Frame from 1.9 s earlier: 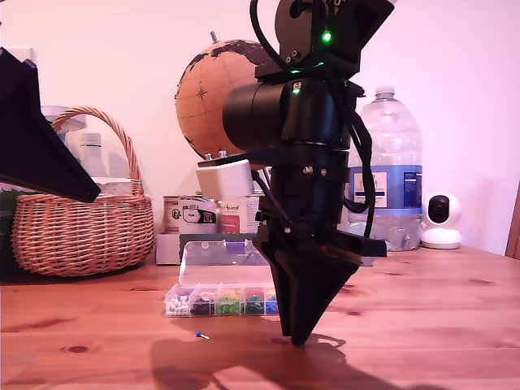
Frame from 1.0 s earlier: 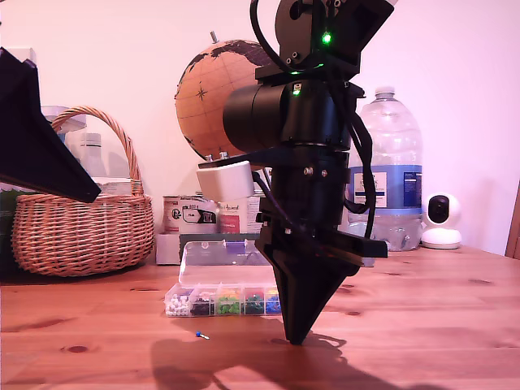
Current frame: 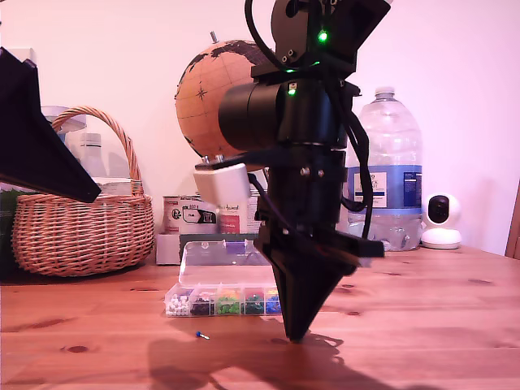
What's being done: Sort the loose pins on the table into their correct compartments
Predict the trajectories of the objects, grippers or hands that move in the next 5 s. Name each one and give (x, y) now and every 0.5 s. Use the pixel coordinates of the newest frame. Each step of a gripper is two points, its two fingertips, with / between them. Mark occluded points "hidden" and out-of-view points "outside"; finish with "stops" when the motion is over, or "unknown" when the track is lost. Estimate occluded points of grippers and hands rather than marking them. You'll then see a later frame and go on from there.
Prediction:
robot's right gripper: (296, 341)/(295, 341) (285, 316)/(285, 316) (279, 287)/(279, 286) (277, 274)/(277, 274) (270, 272)/(270, 271) (270, 273)/(270, 272) (270, 279)/(269, 278) (272, 292)/(271, 292) (275, 292)/(275, 291) (277, 292)/(274, 286) (282, 289)/(282, 289)

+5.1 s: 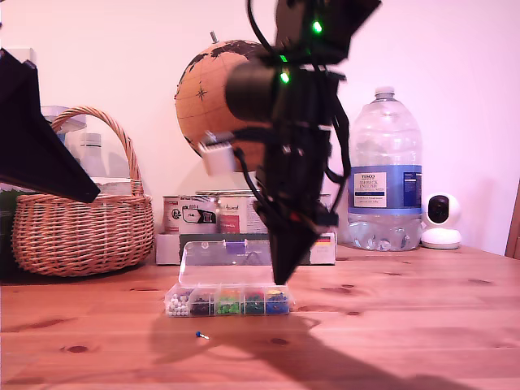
robot's left gripper: (93, 199)/(94, 199) (53, 248)/(53, 248) (49, 254)/(49, 254) (50, 254)/(51, 254) (52, 253)/(52, 253) (59, 247)/(59, 247) stops
robot's right gripper: (279, 286)/(279, 286) (237, 278)/(237, 277) (220, 240)/(220, 240) (213, 245)/(225, 245) (193, 253)/(206, 252) (191, 300)/(204, 297) (188, 325)/(202, 322) (184, 324)/(198, 321) (186, 325)/(199, 322) (185, 331)/(198, 328) (187, 338)/(200, 334)

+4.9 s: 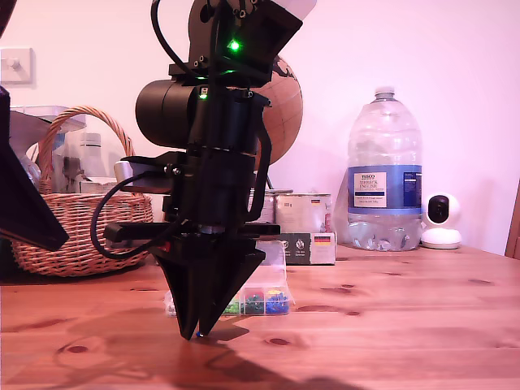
robot's left gripper: (61, 245)/(61, 245) (61, 246)/(61, 246) (61, 245)/(61, 245) (61, 246)/(61, 246) (61, 245)/(61, 245) (68, 239)/(69, 239) stops
robot's right gripper: (187, 338)/(200, 334) (189, 336)/(195, 334) (191, 335)/(192, 335) (193, 337)/(195, 336) (185, 311)/(186, 311) (205, 293)/(206, 293) (250, 288)/(251, 288) (266, 286)/(267, 286) (270, 284)/(271, 284) stops

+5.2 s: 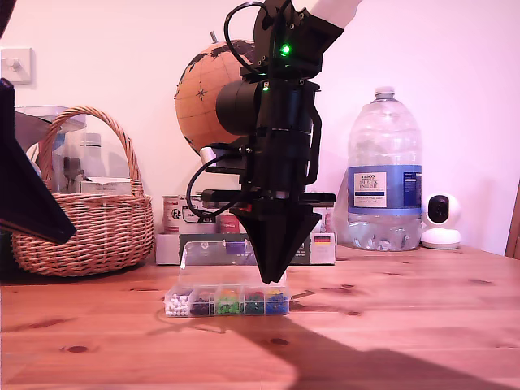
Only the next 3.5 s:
robot's left gripper: (69, 239)/(69, 238) (71, 236)/(71, 236) (85, 220)/(85, 220) (110, 171)/(110, 171) (91, 142)/(91, 142) (60, 131)/(61, 131) (61, 119)/(61, 119) (44, 156)/(44, 156)
robot's right gripper: (269, 285)/(274, 284) (274, 279)/(275, 279) (287, 130)/(287, 130) (274, 39)/(274, 39) (272, 110)/(273, 110) (390, 115)/(391, 115) (468, 74)/(469, 74) (487, 76)/(487, 76)

